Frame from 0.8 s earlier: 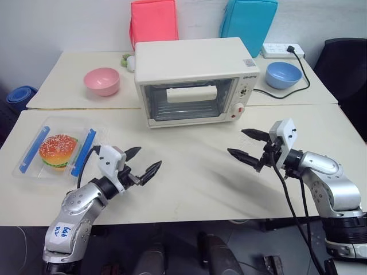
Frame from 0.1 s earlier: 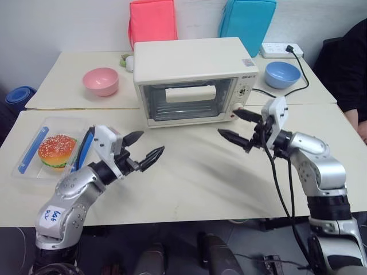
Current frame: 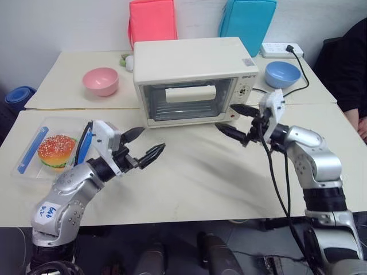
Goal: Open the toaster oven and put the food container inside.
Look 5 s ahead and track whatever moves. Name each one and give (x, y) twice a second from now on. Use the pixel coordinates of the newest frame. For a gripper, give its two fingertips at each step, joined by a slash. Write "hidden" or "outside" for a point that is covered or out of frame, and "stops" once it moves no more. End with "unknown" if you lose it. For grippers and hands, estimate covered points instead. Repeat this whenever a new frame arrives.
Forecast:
glass toaster oven door with white handle: (187, 100) (187, 105) (187, 111) (189, 120) (188, 136) (189, 141) (192, 143) stops
clear food container with blue clips: (57, 150) (57, 150) (57, 150) (57, 150) (57, 150) (57, 150) (57, 150) (57, 150) (57, 150) (53, 149) (86, 136)
toy hamburger: (58, 151) hidden hidden hidden (58, 151) (58, 151) (58, 151) (58, 151) (58, 151) (52, 154) (79, 142)
left gripper: (144, 128)/(166, 144) (133, 102)/(154, 117) (132, 90)/(145, 99) (147, 102)/(149, 105) (159, 135)/(159, 137) (154, 144)/(155, 146) (99, 135)/(126, 139) (71, 153)/(86, 156) (44, 171)/(47, 174) (45, 171)/(47, 174) (63, 151)/(65, 155)
right gripper: (230, 105)/(214, 124) (218, 107)/(202, 127) (210, 112)/(194, 133) (222, 125)/(207, 146) (255, 140)/(241, 163) (241, 119)/(231, 149) (218, 123)/(218, 156) (216, 123)/(218, 158) (214, 124)/(217, 159) (221, 119)/(221, 155) (230, 117)/(229, 151)

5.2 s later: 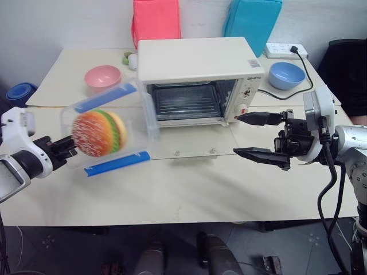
glass toaster oven door with white handle: (192, 143) (192, 143) (192, 144) (192, 144) (192, 144) (192, 144) (189, 144) (189, 144) (188, 134) (184, 104) (182, 100)
clear food container with blue clips: (110, 128) (169, 123) (194, 139) (193, 137) (193, 137) (191, 121) (183, 101) stops
toy hamburger: (99, 133) (165, 125) (195, 138) (193, 136) (193, 136) (189, 119) (183, 97) stops
left gripper: (75, 137)/(77, 143) (139, 128)/(139, 132) (167, 125)/(167, 129) (148, 97)/(149, 100) (165, 170)/(166, 172) (185, 140)/(185, 143) (171, 114)/(172, 118) (139, 125)/(143, 138) (116, 118)/(125, 143) (110, 112)/(121, 137) (108, 111)/(118, 135)
right gripper: (235, 117)/(233, 150) (249, 126)/(241, 158) (251, 126)/(240, 156) (255, 136)/(243, 163) (218, 176)/(217, 178) (212, 140)/(211, 142) (209, 122)/(208, 124) (225, 167)/(224, 169) (224, 145)/(223, 146) (250, 105)/(245, 113) (284, 104)/(273, 121)

